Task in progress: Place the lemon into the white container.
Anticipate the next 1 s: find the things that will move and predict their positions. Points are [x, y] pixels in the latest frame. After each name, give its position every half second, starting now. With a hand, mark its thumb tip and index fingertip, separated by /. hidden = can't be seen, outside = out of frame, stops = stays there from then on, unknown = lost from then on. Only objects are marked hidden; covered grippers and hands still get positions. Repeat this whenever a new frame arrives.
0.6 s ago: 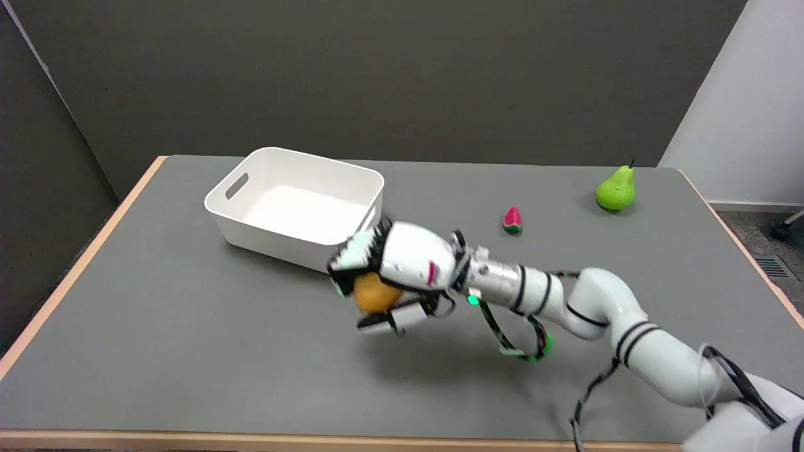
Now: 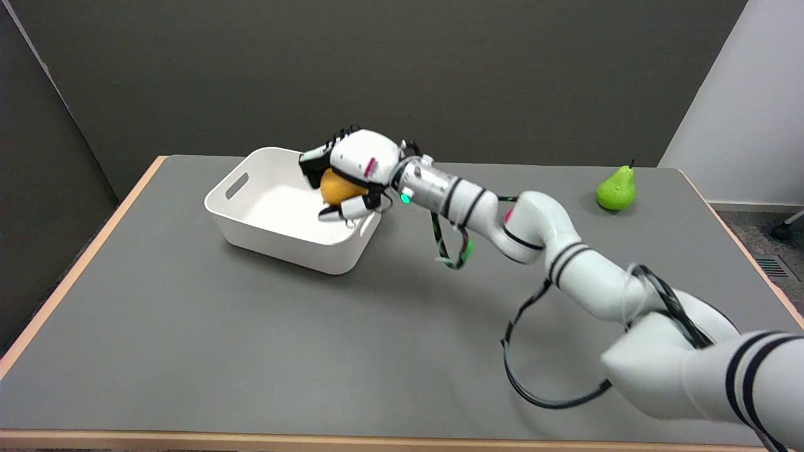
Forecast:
yellow lemon: [343, 186] [362, 178] [354, 203]
white robot hand: [322, 217]/[314, 186] [320, 178]/[310, 109] [317, 166]/[314, 99]

